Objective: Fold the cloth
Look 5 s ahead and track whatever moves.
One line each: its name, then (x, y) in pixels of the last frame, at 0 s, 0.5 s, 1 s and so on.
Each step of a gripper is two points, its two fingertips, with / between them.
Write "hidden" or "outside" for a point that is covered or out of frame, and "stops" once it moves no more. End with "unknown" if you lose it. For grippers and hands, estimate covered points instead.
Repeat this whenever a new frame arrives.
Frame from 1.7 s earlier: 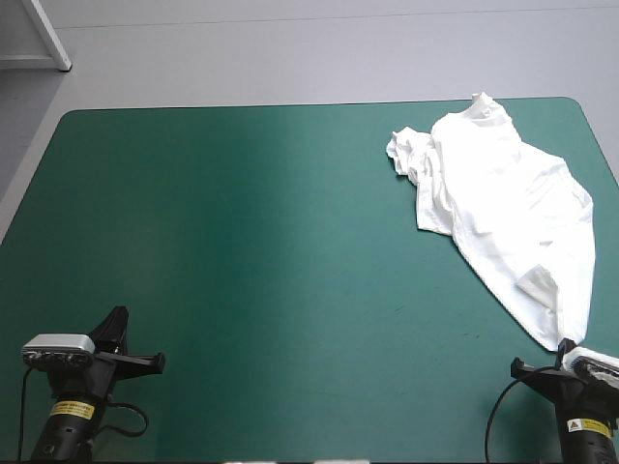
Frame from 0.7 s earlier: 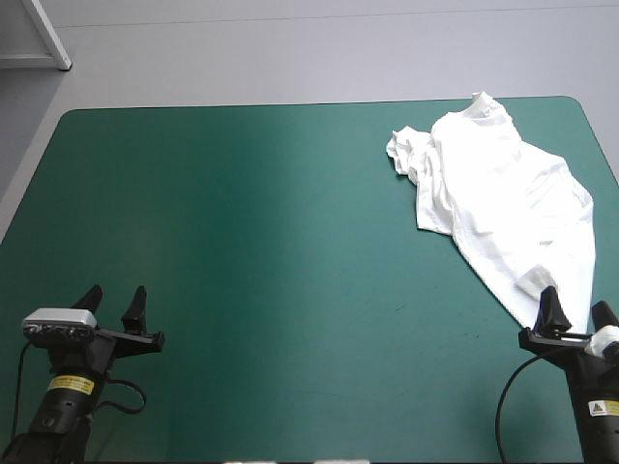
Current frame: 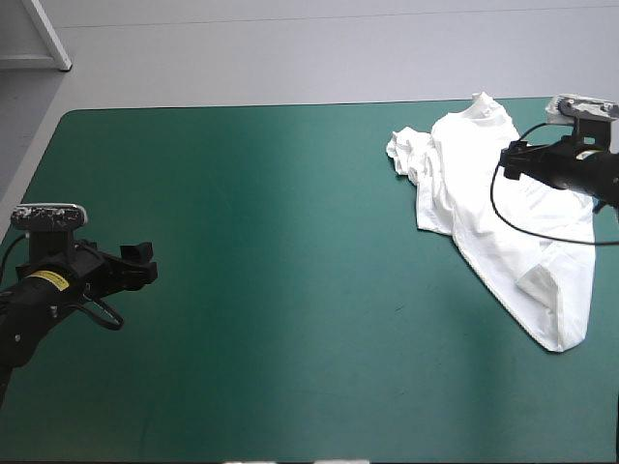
white T-shirt: (506, 210) (505, 210) (469, 208) (395, 216) (299, 270) stops
left gripper: (93, 256)/(138, 257) (99, 248)/(144, 247) (102, 243)/(146, 241) (101, 241)/(146, 240) (101, 242)/(146, 244) (106, 260)/(149, 264) (118, 295)/(157, 300) (141, 301)/(178, 304) (165, 307)/(186, 307) (175, 305)/(183, 305) (176, 306)/(181, 306)
right gripper: (512, 160)/(545, 175) (490, 170)/(516, 179) (447, 183)/(462, 186) (373, 208)/(377, 206) (272, 265)/(281, 259) (305, 254)/(333, 240) (394, 276)/(429, 266) (469, 336)/(511, 329) (477, 327)/(519, 322) (461, 305)/(496, 299) (462, 286)/(487, 281)

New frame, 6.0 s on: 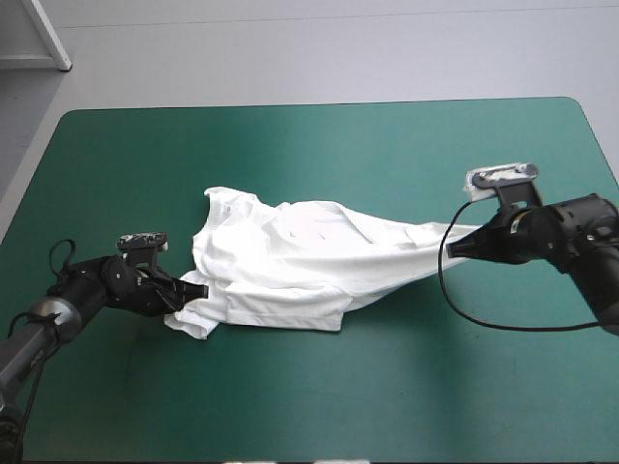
white T-shirt: (298, 264) (297, 222) (302, 194) (308, 213) (305, 254) stops
left gripper: (174, 310)/(179, 310) (84, 195)/(90, 195) outside outside (114, 184)/(120, 184) (168, 186)/(174, 186) (170, 196)/(194, 196) (151, 206)/(183, 206) (134, 217)/(170, 216) (140, 223)/(163, 221) (158, 221)/(162, 221)
right gripper: (473, 250)/(478, 249) (553, 163)/(559, 162) outside outside (493, 165)/(499, 164) (443, 176)/(449, 175) (427, 188)/(453, 184) (448, 217)/(480, 213) (455, 251)/(490, 245) (376, 312)/(403, 297) (293, 378)/(312, 355)

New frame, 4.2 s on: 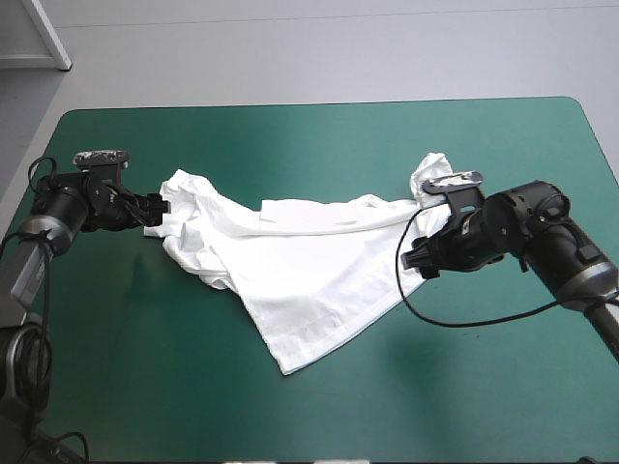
white T-shirt: (306, 255) (306, 255) (306, 255) (306, 255) (303, 251) (291, 208) (294, 130) (305, 168) (287, 190) (312, 206) (330, 220)
left gripper: (129, 224)/(163, 221) (150, 222)/(163, 221) (158, 221)/(162, 221) (158, 221)/(162, 221) (152, 212)/(157, 212) (133, 178)/(138, 178) outside outside outside outside (191, 106)/(202, 106)
right gripper: (427, 273)/(459, 262) (332, 347)/(354, 328) (288, 384)/(307, 360) (286, 382)/(300, 361) (296, 343)/(300, 339) (378, 201)/(383, 197) (530, 67)/(538, 63) outside (540, 58)/(547, 57) (504, 88)/(511, 87) (476, 113)/(487, 113)

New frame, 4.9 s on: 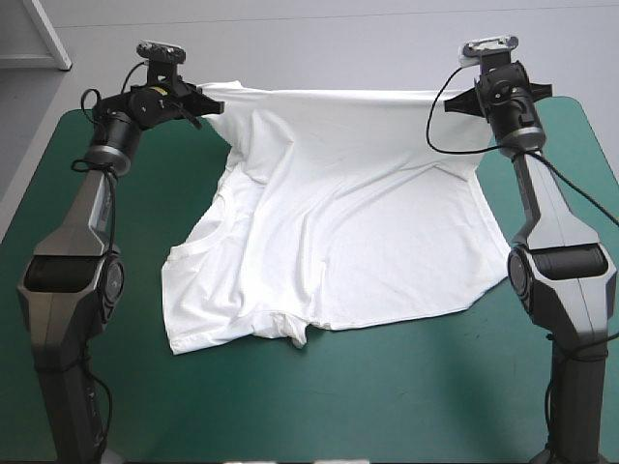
white T-shirt: (330, 218) (330, 225) (331, 229) (331, 229) (331, 229) (331, 229) (311, 232) (256, 240) (201, 247) (191, 245) (185, 244)
left gripper: (195, 103)/(200, 103) (180, 111)/(205, 114) (153, 128)/(191, 133) (135, 198)/(172, 202) (153, 280)/(188, 281) (169, 280)/(192, 279) (160, 265)/(165, 265) (93, 243)/(97, 242) (26, 221)/(30, 219) (16, 212)/(32, 206) (37, 198)/(67, 191)
right gripper: (479, 109)/(485, 109) (469, 122)/(494, 121) (473, 139)/(510, 137) (494, 200)/(530, 201) (504, 272)/(536, 278) (506, 271)/(538, 277) (503, 266)/(533, 273) (488, 263)/(516, 271) (473, 259)/(500, 270) (470, 259)/(496, 270) (467, 260)/(493, 270)

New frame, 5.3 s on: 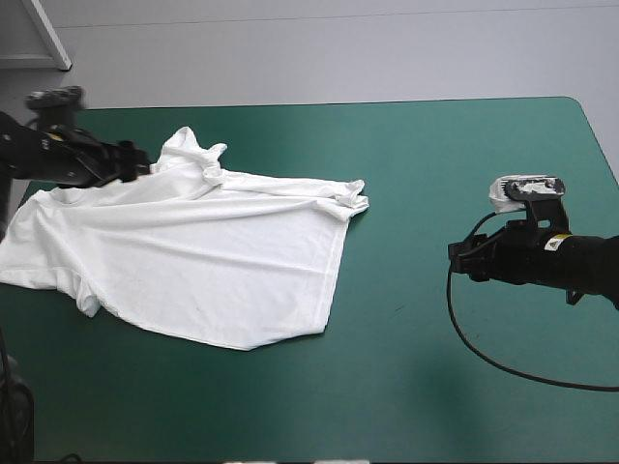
white T-shirt: (185, 244) (185, 244) (185, 244) (186, 245) (189, 247) (192, 249) (206, 244) (226, 233) (261, 171) (283, 145) (284, 179)
left gripper: (100, 181)/(139, 176) (216, 303)/(249, 320) (247, 322)/(274, 337) (271, 334)/(291, 346) (284, 339)/(297, 347) (297, 344)/(304, 349) (306, 331)/(310, 334) (311, 306)/(315, 309) outside outside outside
right gripper: (463, 261)/(489, 272) (464, 266)/(491, 275) (461, 242)/(487, 253) (445, 222)/(469, 233) (407, 209)/(429, 219) (370, 197)/(388, 204) (368, 165)/(381, 169) (391, 120)/(395, 121) (520, 59)/(526, 59) (600, 21)/(606, 21) outside

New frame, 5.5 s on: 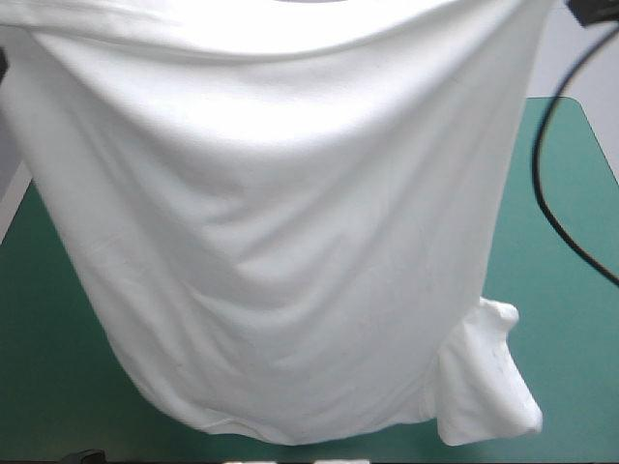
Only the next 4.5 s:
white T-shirt: (285, 213) (289, 131) (293, 50) (307, 131) (311, 201) (311, 259) (308, 281) stops
left gripper: outside outside outside (171, 107)/(175, 109) (164, 246)/(168, 248) (154, 357)/(158, 359) (139, 387)/(155, 392) (129, 355)/(166, 364) (142, 280)/(175, 284) (162, 237)/(183, 237)
right gripper: outside outside outside outside outside (479, 372)/(483, 374) (477, 408)/(490, 414) (477, 393)/(508, 403) (484, 350)/(519, 355) (486, 343)/(522, 345)

